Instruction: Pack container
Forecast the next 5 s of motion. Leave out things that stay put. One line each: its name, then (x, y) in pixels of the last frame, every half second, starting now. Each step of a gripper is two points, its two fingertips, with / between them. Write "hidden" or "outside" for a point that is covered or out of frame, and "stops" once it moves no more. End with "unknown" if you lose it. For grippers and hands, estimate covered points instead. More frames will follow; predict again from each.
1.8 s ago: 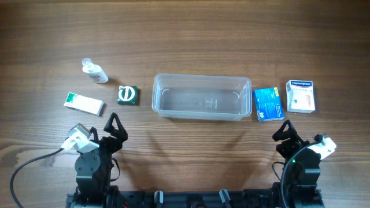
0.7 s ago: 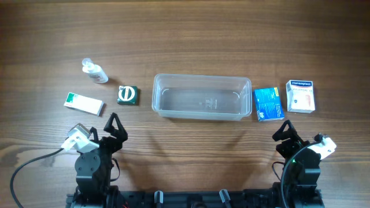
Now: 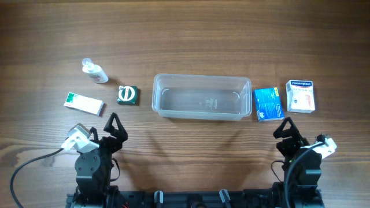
blue box: (269, 104) (269, 104) (269, 104) (269, 104) (269, 104) (267, 105) (258, 101) (244, 92) (230, 84) (232, 98) (228, 101)
robot's right gripper: (288, 120)/(302, 139) (259, 111)/(272, 109) (262, 76)/(291, 80) (257, 86)/(286, 90) (254, 100)/(281, 102) (256, 107)/(277, 109) (264, 101)/(284, 105) (244, 82)/(265, 83) (221, 88)/(241, 89) (222, 101)/(242, 103) (221, 98)/(249, 101)

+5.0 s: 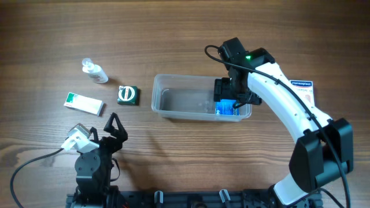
white Hansaplast box: (301, 96) (301, 96) (301, 96) (301, 97) (298, 102) (292, 97) (258, 85) (212, 93) (206, 101) stops
robot's right gripper: (221, 98)/(249, 101) (282, 61)/(315, 70) (294, 77)/(324, 84) (286, 86)/(313, 90) (289, 92)/(310, 98) (292, 92)/(308, 99) (243, 78)/(262, 79) (201, 87)/(220, 90) (199, 97)/(219, 100) (198, 92)/(219, 94) (207, 89)/(209, 89)

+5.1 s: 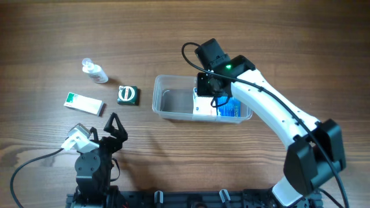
robot's left gripper: (94, 128)/(114, 114) (94, 128)/(114, 114) (94, 128)/(114, 114) (94, 128)/(114, 114) (94, 128)/(114, 114) (94, 128)/(114, 114) (94, 128)/(114, 114) (94, 128)/(114, 114) (100, 125)/(120, 114) (70, 93)/(103, 77) (67, 90)/(101, 76)
robot's right gripper: (207, 90)/(207, 90) (204, 100)/(205, 100) (205, 100)/(205, 100) (193, 91)/(193, 91) (197, 99)/(197, 99) (199, 104)/(199, 104) (199, 93)/(208, 91) (270, 55)/(307, 60) (272, 64)/(310, 69) (254, 57)/(290, 62) (293, 49)/(337, 54)

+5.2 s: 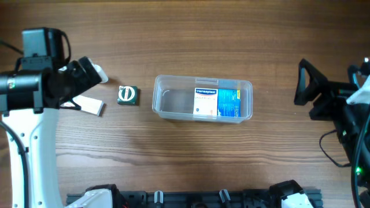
long white and green box: (84, 104) (84, 104) (84, 104) (84, 104) (84, 104) (84, 104) (84, 108) (89, 109) (124, 96) (159, 84) hidden
robot's left gripper: (58, 94)/(90, 75) (28, 114)/(55, 86) (54, 121)/(69, 94) (71, 119)/(82, 94) (73, 117)/(83, 92) (75, 115)/(85, 91) (80, 111)/(86, 99) (77, 111)/(81, 103) (94, 96)/(100, 88) (148, 74)/(162, 80) (176, 73)/(181, 82)
robot's right gripper: (303, 62)/(349, 67) (296, 71)/(341, 75) (288, 65)/(331, 69) (270, 56)/(310, 59) (254, 17)/(292, 20) (254, 26)/(292, 28) stops

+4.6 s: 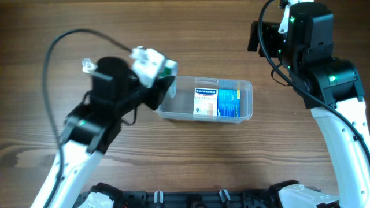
blue box: (229, 103) (229, 103) (229, 103) (229, 103) (229, 103) (229, 103) (229, 103) (229, 103) (229, 104) (231, 109) (231, 111)
long white and green box: (168, 80) hidden hidden (178, 96) (178, 96) (177, 96) (177, 96) (177, 96) (178, 95) (181, 94) (182, 95)
robot's left gripper: (161, 69)/(173, 77) (179, 71)/(183, 82) (182, 79)/(186, 93) (180, 82)/(184, 97) (187, 91)/(187, 91) (185, 93)/(185, 93) (183, 91)/(183, 91) (176, 94)/(176, 94) (175, 98)/(175, 99) (177, 86)/(178, 87) (162, 88)/(170, 91)

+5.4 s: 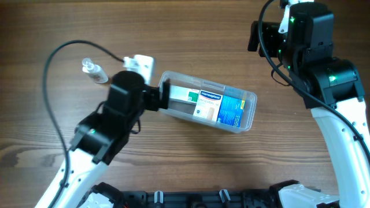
small dark green box with white ring: hidden hidden (128, 95) (128, 95) (128, 95) hidden (197, 94) hidden hidden hidden hidden
robot's left gripper: (132, 74)/(165, 80) (113, 91)/(141, 86) (111, 94)/(137, 89) (117, 95)/(139, 94) (120, 95)/(134, 95) (138, 78)/(155, 82) (182, 84)/(197, 92) (186, 91)/(200, 99) (177, 92)/(192, 98) (180, 88)/(194, 93) (184, 88)/(198, 93)

